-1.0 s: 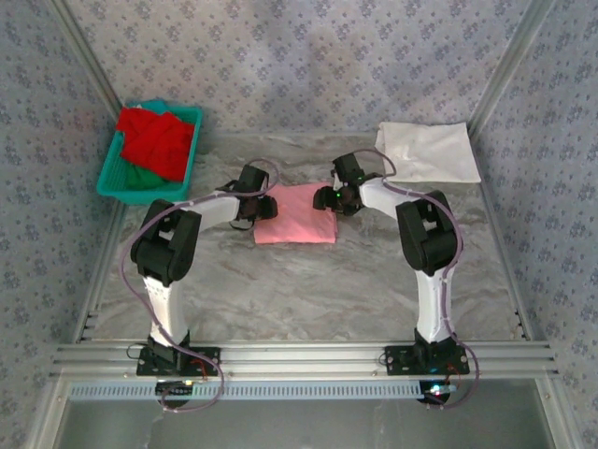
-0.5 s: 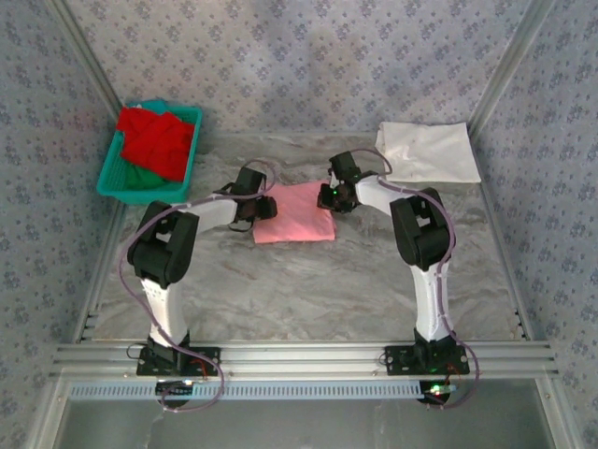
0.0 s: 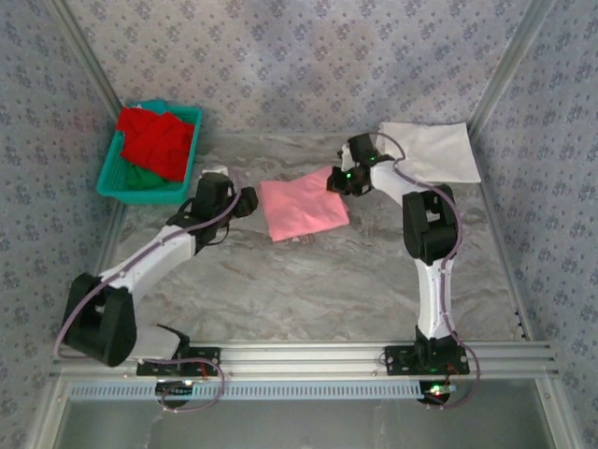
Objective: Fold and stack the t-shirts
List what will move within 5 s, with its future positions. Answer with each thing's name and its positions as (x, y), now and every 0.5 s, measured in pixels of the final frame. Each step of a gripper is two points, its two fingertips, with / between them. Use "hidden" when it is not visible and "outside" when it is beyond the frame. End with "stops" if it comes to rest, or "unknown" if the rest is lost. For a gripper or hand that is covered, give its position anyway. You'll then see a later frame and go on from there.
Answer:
pink t-shirt: (303, 204) (339, 179) (376, 155) (397, 143) (406, 140) (414, 141) (418, 149) stops
robot's left gripper: (233, 200)/(252, 195) (224, 217)/(244, 212) (223, 221)/(242, 217) (221, 224)/(241, 219) (221, 226)/(241, 221) (219, 228)/(239, 223) (215, 226)/(235, 222) (192, 219)/(222, 210) (168, 215)/(202, 208) (154, 213)/(188, 206) (161, 215)/(194, 211)
robot's right gripper: (329, 188)/(330, 189) (366, 148)/(367, 148) (390, 129)/(391, 129) (410, 118)/(411, 118) (423, 118)/(424, 118) (436, 121)/(437, 121) (443, 129)/(453, 130) (447, 134)/(466, 138) (401, 177)/(433, 181) (397, 218)/(429, 219) (397, 214)/(428, 215)

